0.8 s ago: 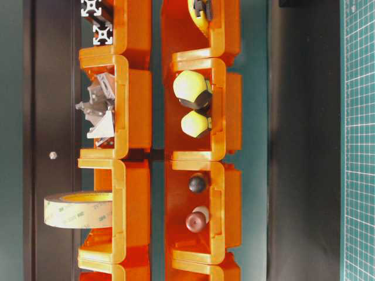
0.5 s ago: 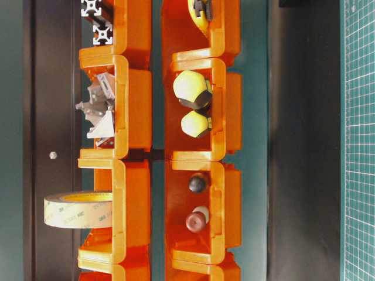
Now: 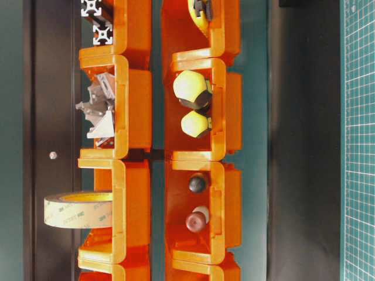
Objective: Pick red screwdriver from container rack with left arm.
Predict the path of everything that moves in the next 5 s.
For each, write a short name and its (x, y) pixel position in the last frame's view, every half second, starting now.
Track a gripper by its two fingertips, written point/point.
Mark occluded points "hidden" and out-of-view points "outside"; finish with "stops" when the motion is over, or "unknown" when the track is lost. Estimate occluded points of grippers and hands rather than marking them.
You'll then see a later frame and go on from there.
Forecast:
knife with wooden handle: hidden hidden hidden hidden hidden hidden hidden hidden (159, 268) (129, 218) (273, 110)

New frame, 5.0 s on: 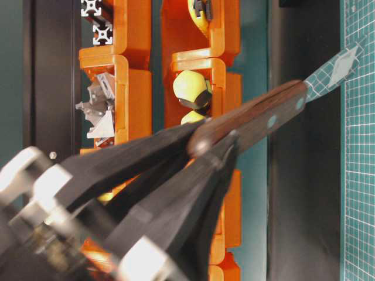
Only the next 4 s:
knife with wooden handle: (272, 109) (285, 115) (310, 128) (337, 146) (354, 139) (368, 116) (373, 106) stops
black two-finger gripper: (209, 121)/(236, 133) (231, 124)/(255, 135) (243, 129)/(297, 151) (269, 150)/(347, 174) (275, 174)/(344, 188) (259, 194)/(309, 198) outside outside outside

